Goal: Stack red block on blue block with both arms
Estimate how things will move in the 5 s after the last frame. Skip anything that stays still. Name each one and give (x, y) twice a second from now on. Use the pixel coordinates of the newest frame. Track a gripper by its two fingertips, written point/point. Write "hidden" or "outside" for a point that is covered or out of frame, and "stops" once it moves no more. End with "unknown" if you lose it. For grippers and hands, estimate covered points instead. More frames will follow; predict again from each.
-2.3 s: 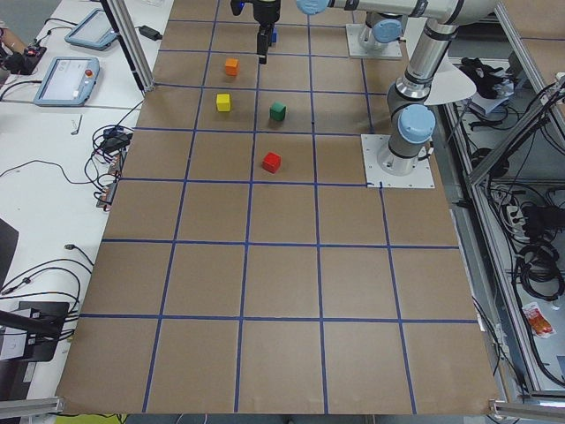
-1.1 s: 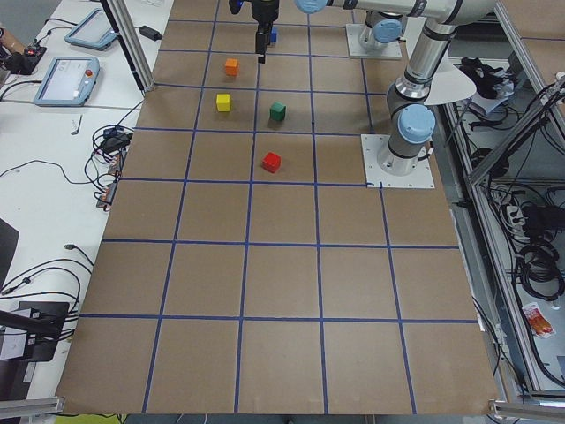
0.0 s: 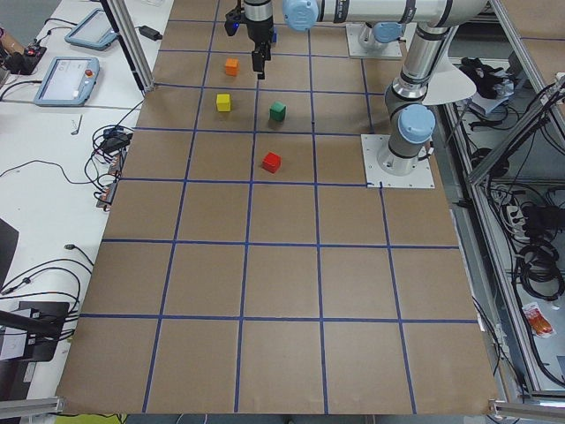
red block: (272, 163) (272, 163) (272, 163) (272, 163) (272, 163) (269, 156) (265, 148) (261, 139) (260, 121) (258, 95) (254, 82)
robot's left gripper: (262, 82)/(268, 65) (264, 117)/(271, 98) (270, 148)/(278, 129) (272, 159)/(281, 142) (269, 164)/(279, 147) (269, 168)/(279, 152) (267, 164)/(273, 155) (258, 136)/(262, 127) (255, 92)/(259, 84) (258, 86)/(260, 78) (256, 87)/(257, 79)

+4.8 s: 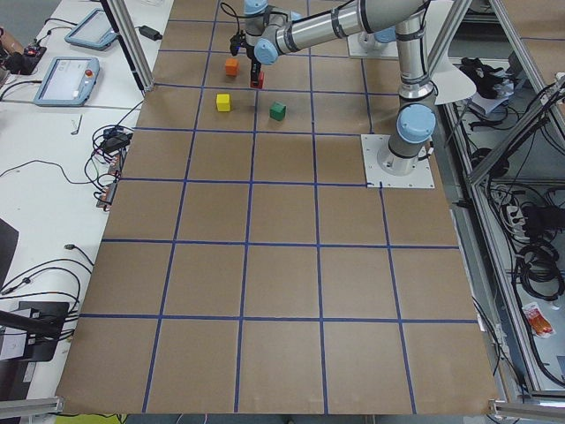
red block: (257, 80) (251, 84) (247, 86) (247, 86) (247, 86) (247, 86) (247, 86) (247, 86) (247, 86) (244, 75) (241, 61)
robot's left gripper: (257, 86)/(259, 78) (254, 88)/(255, 80) (248, 86)/(251, 72) (241, 79)/(243, 63) (246, 68)/(251, 50) (259, 61)/(266, 43) (263, 70)/(267, 52) stops
robot's right gripper: outside outside outside outside (268, 8)/outside (256, 40)/(259, 28) (251, 64)/(255, 52) (249, 78)/(252, 66) (250, 87)/(253, 75) (251, 90)/(254, 81) (247, 81)/(249, 74)

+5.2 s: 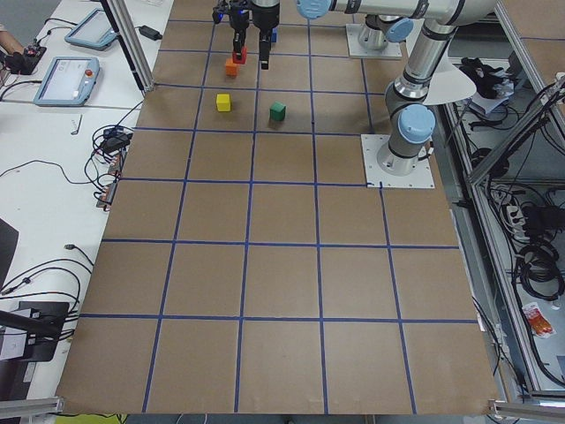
red block: (239, 56) (244, 21) (249, 14) (253, 11) hidden hidden hidden (271, 26) stops
robot's right gripper: (244, 64)/(246, 57) (247, 22)/(250, 15) (257, 6)/(258, 0) (258, 13)/(258, 7) (264, 21)/(264, 15) (268, 23)/(268, 17) (272, 25)/(272, 18) (275, 26)/(274, 20) stops

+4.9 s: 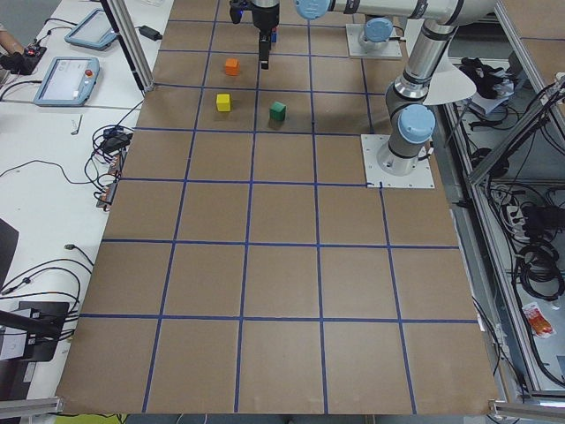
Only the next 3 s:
robot's right gripper: (277, 28)/(276, 21) (276, 26)/(275, 15) (273, 8)/outside outside outside outside outside

